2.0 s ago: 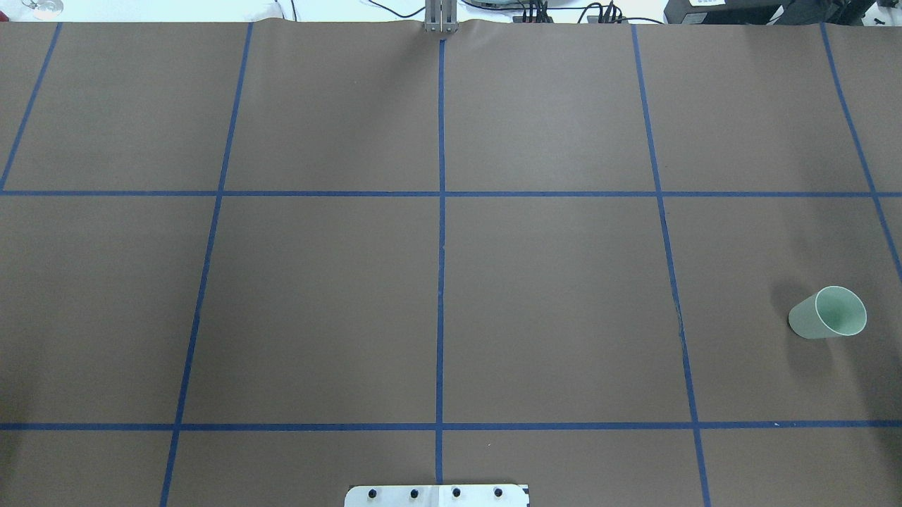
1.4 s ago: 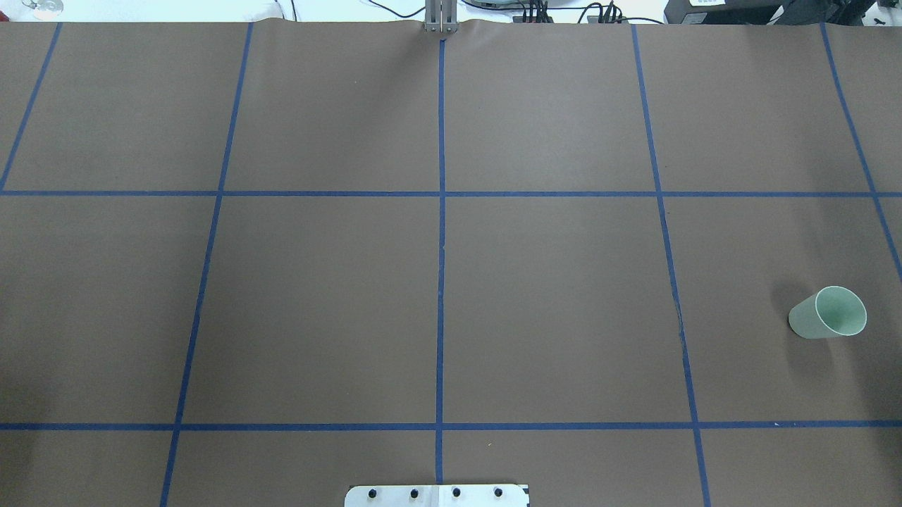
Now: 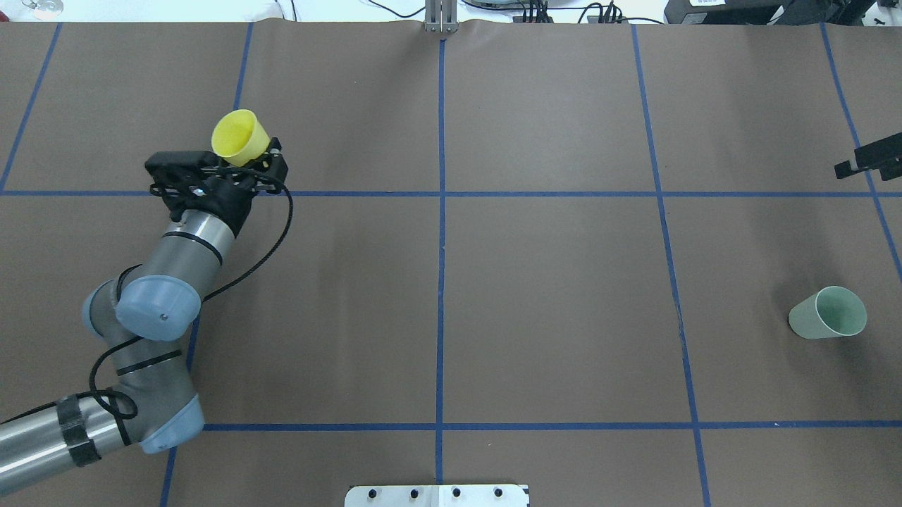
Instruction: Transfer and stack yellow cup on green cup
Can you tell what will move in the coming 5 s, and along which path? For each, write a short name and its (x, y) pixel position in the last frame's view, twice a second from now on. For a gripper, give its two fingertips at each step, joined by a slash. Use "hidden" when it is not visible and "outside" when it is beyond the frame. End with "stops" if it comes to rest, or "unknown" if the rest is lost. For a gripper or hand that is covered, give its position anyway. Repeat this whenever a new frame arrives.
yellow cup: (242, 139) (367, 167) (421, 189) (443, 226) (445, 231) (447, 233) (448, 235) (450, 237) (456, 239) (462, 242) (472, 241)
left gripper: (224, 144)/(275, 141) (350, 161)/(397, 184) (404, 177)/(445, 211) (430, 212)/(465, 255) (433, 217)/(467, 262) (434, 219)/(467, 264) (435, 221)/(468, 266) (436, 223)/(470, 268) (442, 224)/(477, 272) (448, 225)/(484, 275) (454, 226)/(490, 279)
right gripper: (836, 172)/(881, 175) (732, 150)/(776, 150) (658, 142)/(702, 144) (557, 162)/(604, 163) (490, 214)/(541, 214) (481, 221)/(530, 221) (472, 228)/(519, 228) (464, 234)/(508, 234) (469, 238)/(501, 238) (474, 241)/(495, 242) (485, 240)/(497, 242)

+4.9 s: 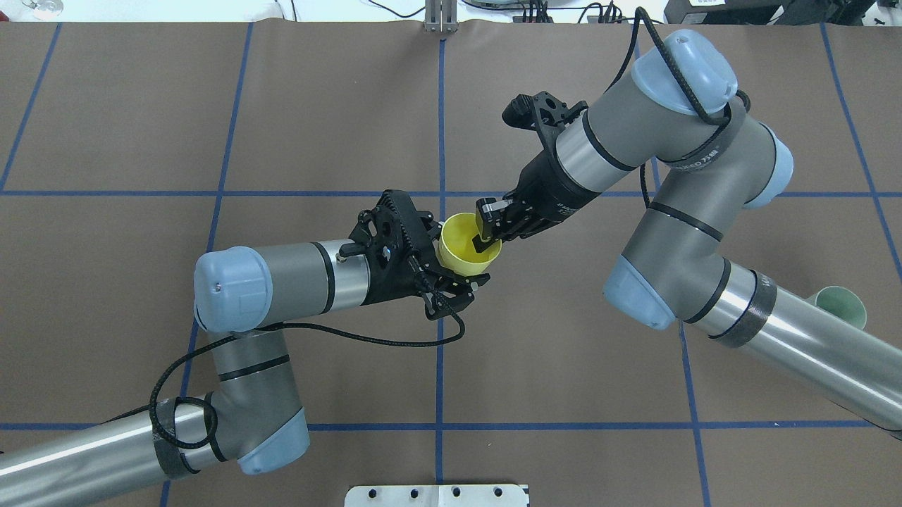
yellow cup: (467, 244) (499, 232) (610, 198) (733, 190) (846, 246) (864, 280) (862, 288) (860, 294) (851, 302) (839, 310) (838, 310)
left gripper: (452, 225)/(489, 277) (455, 226)/(490, 282) (443, 219)/(479, 273) (426, 215)/(463, 265) (412, 214)/(450, 262) (408, 213)/(447, 260) (407, 213)/(447, 259) (408, 213)/(447, 259) (407, 212)/(446, 258) (376, 202)/(416, 248) (238, 145)/(276, 207)
right gripper: (478, 244)/(490, 245) (516, 228)/(526, 231) (629, 200)/(639, 203) (753, 195)/(762, 200) (868, 252)/(874, 258) (884, 283)/(891, 290) (881, 291)/(888, 298) (880, 296)/(888, 303) (877, 295)/(891, 300) (864, 283)/(897, 284) (868, 252)/(898, 253)

